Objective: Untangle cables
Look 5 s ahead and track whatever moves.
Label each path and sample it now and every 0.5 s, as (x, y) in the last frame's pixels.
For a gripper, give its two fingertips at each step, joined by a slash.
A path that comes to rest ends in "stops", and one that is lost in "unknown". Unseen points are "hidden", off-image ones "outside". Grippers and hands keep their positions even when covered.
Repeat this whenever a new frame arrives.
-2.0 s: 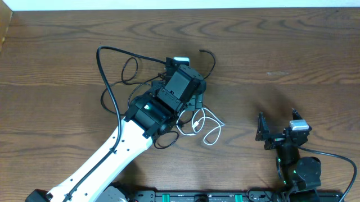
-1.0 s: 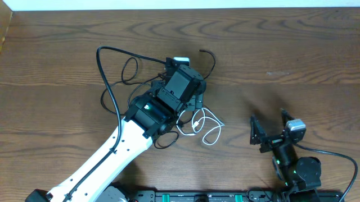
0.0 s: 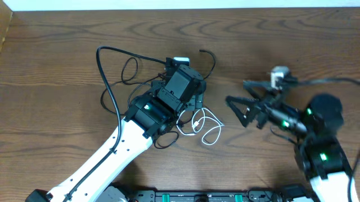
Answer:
white cable: (202, 125) (202, 125) (202, 125) (201, 125) (201, 124) (205, 121) (221, 116) (268, 103) (315, 107) (331, 112) (327, 108)
robot's right gripper: (225, 98)/(239, 85) (196, 114)/(202, 112) (181, 111)/(190, 114) (175, 107)/(183, 111) (177, 106)/(179, 107) (178, 102)/(178, 102) (210, 99)/(210, 99) (262, 99)/(262, 99) (339, 80)/(339, 80) (328, 88)/(331, 90) (315, 95)/(337, 115)

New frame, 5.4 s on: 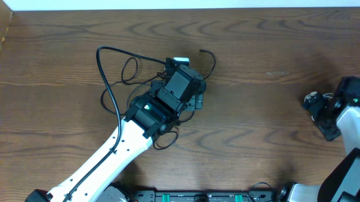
white cable: (323, 105) (317, 96) (312, 86) stops
robot's left gripper: (167, 85)/(196, 88) (167, 85)/(196, 88) (167, 85)/(196, 88) (167, 85)/(196, 88) (167, 85)/(196, 88) (167, 85)/(196, 88) (167, 85)/(196, 88) (167, 85)/(196, 88) (167, 85)/(196, 88) (167, 85)/(196, 88) (172, 75)/(201, 77)
robot's right gripper: (309, 108)/(325, 132) (329, 100)/(329, 100) (321, 83)/(335, 106) (292, 98)/(308, 116) (276, 101)/(293, 116) (256, 98)/(277, 105) stops

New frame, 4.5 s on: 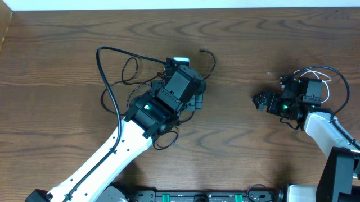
short black USB cable: (166, 98) (166, 98) (166, 98) (166, 98) (166, 98) (168, 95) (173, 89) (180, 88) (188, 93) (194, 100) (195, 105)
robot's left gripper: (167, 85)/(196, 88) (172, 75)/(201, 77) (121, 68)/(150, 60) (118, 83)/(125, 81) (123, 107)/(138, 104) (133, 104)/(138, 103) (147, 97)/(148, 97) (167, 87)/(167, 87) (193, 98)/(194, 98) (207, 110)/(208, 110) (192, 119)/(210, 119)

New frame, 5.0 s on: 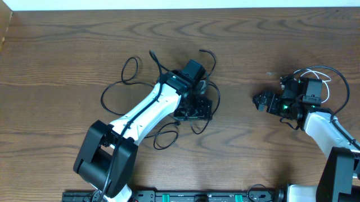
short black USB cable: (195, 105) (195, 105) (194, 103) (194, 103) (194, 102) (193, 102) (190, 97) (186, 93) (189, 114) (198, 128) (198, 129)
robot's left gripper: (192, 119)/(210, 119) (175, 116)/(199, 114) (170, 86)/(194, 80) (163, 82)/(184, 68) (161, 89)/(179, 73) (173, 84)/(173, 83) (179, 62)/(179, 61) (187, 54)/(188, 54) (199, 96)/(200, 96) (199, 116)/(216, 115) (184, 117)/(206, 117)

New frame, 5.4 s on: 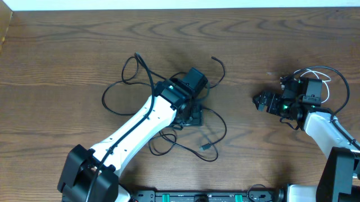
short black USB cable: (197, 129) (196, 128) (194, 127) (193, 126) (193, 126) (193, 126) (193, 126) (193, 126) (193, 126) (200, 122) (209, 118)
robot's left gripper: (178, 121)/(197, 121) (166, 123)/(194, 123) (174, 106)/(201, 102) (154, 118)/(181, 109) (146, 143)/(168, 137) (133, 141)/(147, 138) (117, 128)/(130, 126) (126, 107)/(141, 103) (148, 117)/(163, 114) (166, 115)/(167, 114) (173, 108)/(174, 108)

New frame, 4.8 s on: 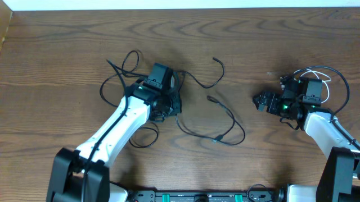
long black cable: (151, 96) (151, 96) (151, 96) (151, 96) (150, 97) (152, 96) (162, 96) (176, 102) (186, 115) (188, 123) (188, 125)
short black USB cable: (211, 117) (205, 120) (200, 123) (200, 123) (200, 120) (200, 120) (202, 121) (205, 122) (212, 132) (215, 140) (215, 141)
robot's left gripper: (176, 109)/(177, 109) (168, 117)/(169, 117) (147, 108)/(164, 104) (144, 105)/(158, 102) (147, 101)/(154, 100) (148, 92)/(149, 92) (148, 67)/(149, 67) (180, 77)/(181, 77) (199, 114)/(200, 114) (191, 132)/(196, 132) (193, 139)/(201, 140)

